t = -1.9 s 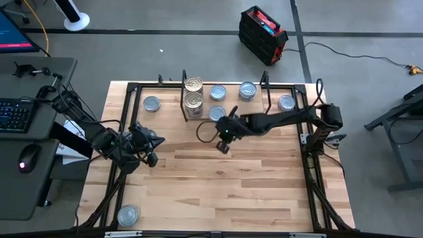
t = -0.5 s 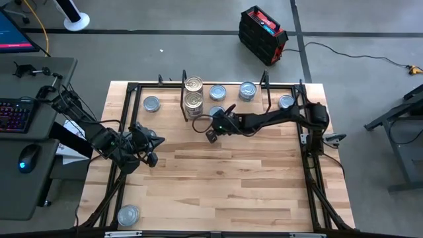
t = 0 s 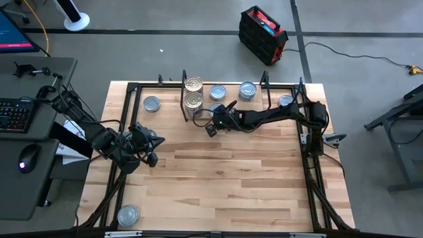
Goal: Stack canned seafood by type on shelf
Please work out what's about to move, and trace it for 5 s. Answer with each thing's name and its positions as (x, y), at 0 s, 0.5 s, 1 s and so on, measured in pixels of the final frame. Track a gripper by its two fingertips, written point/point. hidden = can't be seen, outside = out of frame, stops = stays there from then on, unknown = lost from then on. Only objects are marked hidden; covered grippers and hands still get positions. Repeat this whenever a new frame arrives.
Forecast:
short can with green label: (128, 216) (128, 216) (128, 216) (128, 216) (128, 216) (139, 214) (176, 176) (203, 146) (204, 143) (206, 143) (208, 147)
robot's left gripper: (165, 139)/(165, 139) (164, 142)/(164, 142) (161, 181)/(161, 181) (129, 207)/(129, 207) (129, 214)/(129, 214) (134, 213)/(134, 213) (185, 176)/(185, 176) (196, 163)/(196, 163) (196, 146)/(196, 146) (197, 139)/(197, 139) (200, 148)/(200, 148)
robot's right gripper: (213, 121)/(213, 121) (210, 122)/(210, 122) (218, 144)/(218, 144) (231, 174)/(231, 174) (238, 178)/(238, 178) (247, 182)/(247, 182) (252, 181)/(252, 181) (235, 169)/(235, 169) (218, 151)/(218, 151) (217, 146)/(217, 146) (216, 146)/(216, 146)

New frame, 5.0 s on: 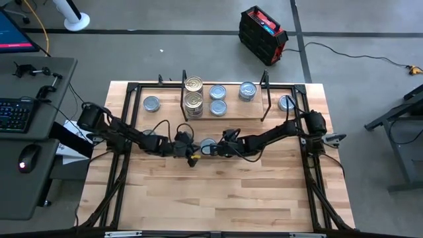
short can with green label: (208, 147) (206, 161) (206, 168) (203, 169) (197, 172) (195, 175) (195, 176) (197, 176) hidden hidden (179, 168)
robot's left gripper: (200, 148)/(200, 148) (198, 163)/(198, 163) (198, 165)/(198, 165) (198, 167)/(198, 167) (196, 167)/(196, 167) (179, 160)/(179, 160) (174, 173)/(174, 173) (173, 177)/(173, 177) (174, 174)/(174, 174) stops
robot's right gripper: (216, 146)/(216, 146) (216, 165)/(216, 165) (216, 168)/(216, 168) (212, 171)/(212, 171) (202, 167)/(202, 167) (197, 168)/(197, 168) (196, 184)/(192, 172) (198, 181)/(192, 171) (194, 174)/(193, 172) (196, 168)/(196, 168) (187, 176)/(189, 165)

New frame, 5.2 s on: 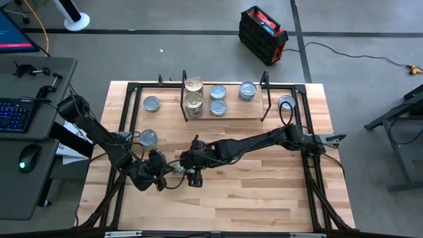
short can with green label: (179, 168) (182, 168) (183, 169) (182, 173) hidden hidden hidden hidden (219, 122) (219, 101) (218, 92)
robot's left gripper: (174, 170)/(174, 170) (176, 166)/(176, 166) (177, 163)/(177, 163) (177, 163)/(177, 163) (171, 168)/(171, 168) (164, 165)/(164, 165) (158, 176)/(158, 176) (155, 178)/(155, 178) (169, 149)/(169, 149) (179, 139)/(179, 139) (177, 138)/(177, 138)
robot's right gripper: (186, 174)/(188, 160) (184, 170)/(184, 156) (187, 175)/(186, 162) (185, 175)/(184, 170) (202, 177)/(201, 172) (228, 171)/(228, 166) (225, 171)/(226, 165) (230, 166)/(231, 161) (225, 143)/(226, 139) (224, 102)/(223, 97) (222, 95)/(221, 91)

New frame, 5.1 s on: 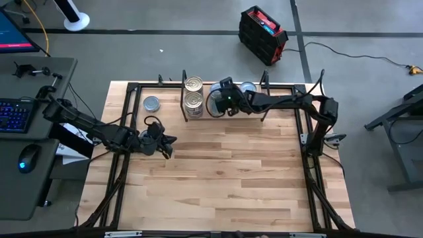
short can with blue label: (148, 138) (148, 138) (148, 138) hidden hidden hidden hidden hidden (210, 168) (212, 171) (212, 171)
robot's left gripper: (177, 138)/(177, 138) (176, 139)/(176, 139) (176, 139)/(176, 139) (176, 140)/(176, 140) (159, 139)/(159, 139) (153, 137)/(153, 137) (149, 137)/(149, 137) (179, 146)/(179, 146) (214, 173)/(215, 173) (209, 180)/(209, 180) (206, 172)/(206, 172)
robot's right gripper: (221, 94)/(220, 90) (219, 95)/(218, 90) (216, 97)/(216, 89) (217, 96)/(218, 88) (227, 120)/(228, 119) (234, 140)/(234, 140) (237, 152)/(237, 152) (242, 168)/(242, 168) (239, 182)/(239, 182) (233, 181)/(233, 181) (226, 171)/(226, 171)

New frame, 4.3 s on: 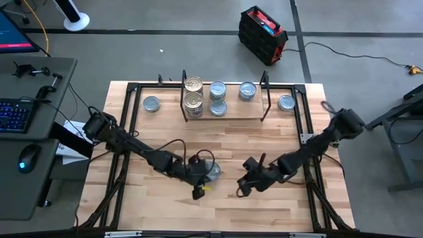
short can with blue label: (211, 171) (212, 171) (212, 171) (213, 166) (218, 163) (228, 163) (228, 164) (223, 161) hidden hidden hidden
robot's left gripper: (211, 179)/(211, 179) (207, 172)/(207, 172) (207, 172)/(207, 172) (206, 173)/(206, 173) (205, 174)/(205, 174) (192, 166)/(192, 166) (188, 173)/(188, 173) (188, 175)/(188, 175) (183, 165)/(183, 165) (182, 159)/(182, 159) (189, 160)/(189, 160)
robot's right gripper: (238, 181)/(238, 181) (228, 176)/(228, 176) (224, 168)/(224, 168) (215, 168)/(215, 168) (208, 173)/(208, 173) (221, 166)/(221, 166) (233, 178)/(238, 164) (220, 167)/(228, 154) (220, 166)/(222, 162) (238, 156)/(240, 152) (245, 112)/(247, 108)

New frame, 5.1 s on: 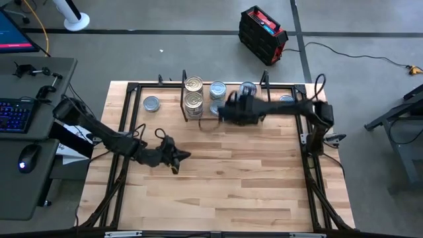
robot's left gripper: (190, 156)/(190, 156) (193, 142)/(193, 142) (195, 143)/(195, 143) (195, 147)/(195, 147) (195, 149)/(195, 149) (195, 149)/(195, 149) (195, 149)/(195, 149) (194, 149)/(194, 149) (194, 149)/(194, 149) (194, 150)/(194, 150) (163, 101)/(163, 101)
robot's right gripper: (244, 105)/(245, 100) (247, 87)/(248, 82) (247, 87)/(248, 81) (246, 91)/(248, 84) (246, 97)/(249, 86) (245, 94)/(249, 82) (235, 95)/(240, 85) (241, 94)/(241, 94) (242, 92)/(242, 92) (242, 92)/(242, 92) (238, 90)/(238, 90)

